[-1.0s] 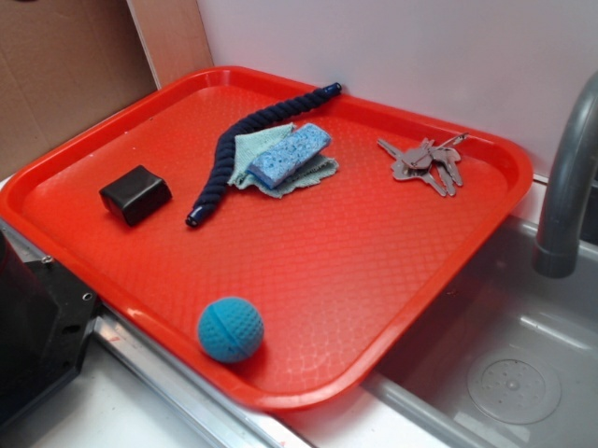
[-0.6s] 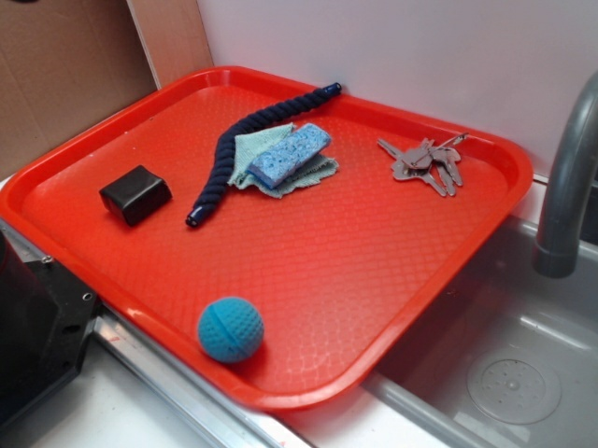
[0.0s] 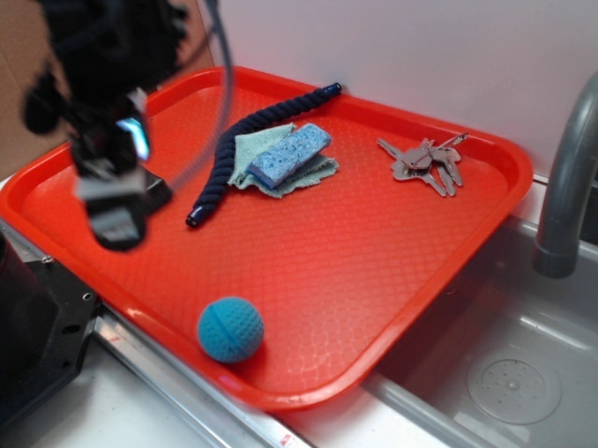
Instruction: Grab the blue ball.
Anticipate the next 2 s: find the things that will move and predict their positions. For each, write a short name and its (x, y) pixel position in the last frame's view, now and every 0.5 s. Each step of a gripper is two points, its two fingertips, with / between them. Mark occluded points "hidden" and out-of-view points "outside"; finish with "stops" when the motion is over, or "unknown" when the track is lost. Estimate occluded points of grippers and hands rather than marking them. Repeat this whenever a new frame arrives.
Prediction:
robot's right gripper: (143, 168)/(142, 229) (236, 236)/(222, 309) (244, 249)/(229, 322) (248, 283)/(230, 359) (249, 303)/(234, 375)

